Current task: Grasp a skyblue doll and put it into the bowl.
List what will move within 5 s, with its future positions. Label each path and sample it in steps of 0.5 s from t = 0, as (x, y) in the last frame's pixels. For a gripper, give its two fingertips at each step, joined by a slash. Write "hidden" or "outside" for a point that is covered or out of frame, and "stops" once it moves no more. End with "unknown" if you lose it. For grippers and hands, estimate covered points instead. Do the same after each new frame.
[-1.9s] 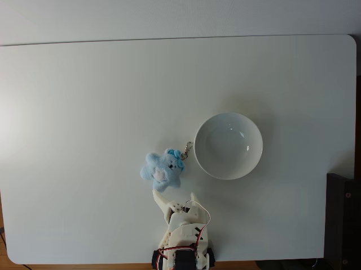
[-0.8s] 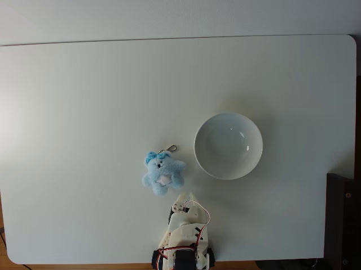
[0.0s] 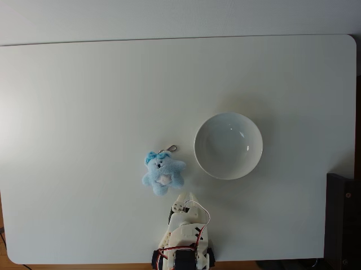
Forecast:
gripper: (190, 174)/(190, 174) (190, 173)/(190, 176) (190, 173)/(188, 187) (183, 174)/(183, 190) (170, 176)/(175, 188) (168, 179)/(169, 188) (167, 147)/(169, 175) (170, 149)/(171, 181) (168, 152)/(171, 184) (168, 149)/(170, 181) (167, 141)/(170, 163)

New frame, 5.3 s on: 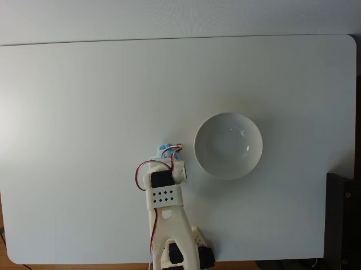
sky-blue plush doll keychain: (165, 164) (166, 159) (166, 154) (183, 149) (216, 143) (236, 145) (236, 140) (233, 137) (226, 143) (222, 146) (222, 146)
gripper: (166, 140)/(168, 148) (165, 133)/(166, 140) (161, 129)/(162, 135) (183, 122)/(183, 127) (235, 118)/(230, 123) (254, 123)/(248, 128) (260, 114)/(250, 122) (261, 116)/(237, 134) (260, 121)/(230, 143) (263, 113)/(248, 125) (227, 112)/(225, 114)

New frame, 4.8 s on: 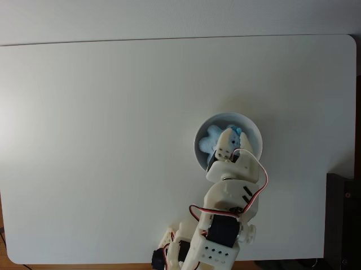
gripper: (250, 110)/(246, 113) (185, 157)/(183, 155) (176, 176)/(175, 174) (169, 166)/(169, 166) (174, 176)/(174, 178) stops

